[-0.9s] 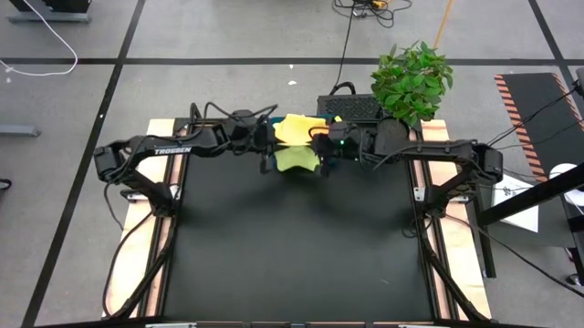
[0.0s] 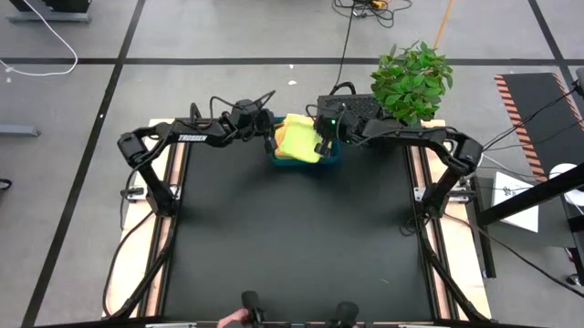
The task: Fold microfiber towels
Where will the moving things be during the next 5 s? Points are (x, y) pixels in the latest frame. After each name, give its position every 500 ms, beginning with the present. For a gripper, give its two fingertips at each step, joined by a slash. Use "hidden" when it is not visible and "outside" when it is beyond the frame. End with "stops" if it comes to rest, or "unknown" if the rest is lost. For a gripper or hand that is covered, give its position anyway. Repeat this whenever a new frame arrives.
left gripper: (282, 127)/(285, 118) (276, 125)/(278, 115) (264, 131)/(265, 122) (226, 166)/(226, 164) (221, 180)/(221, 179) (228, 187)/(228, 185) stops
right gripper: (312, 129)/(315, 120) (312, 126)/(316, 117) (321, 133)/(326, 123) (364, 172)/(365, 163) (373, 189)/(372, 182) (375, 201)/(375, 200) (370, 207)/(370, 205) (368, 212)/(368, 210) stops

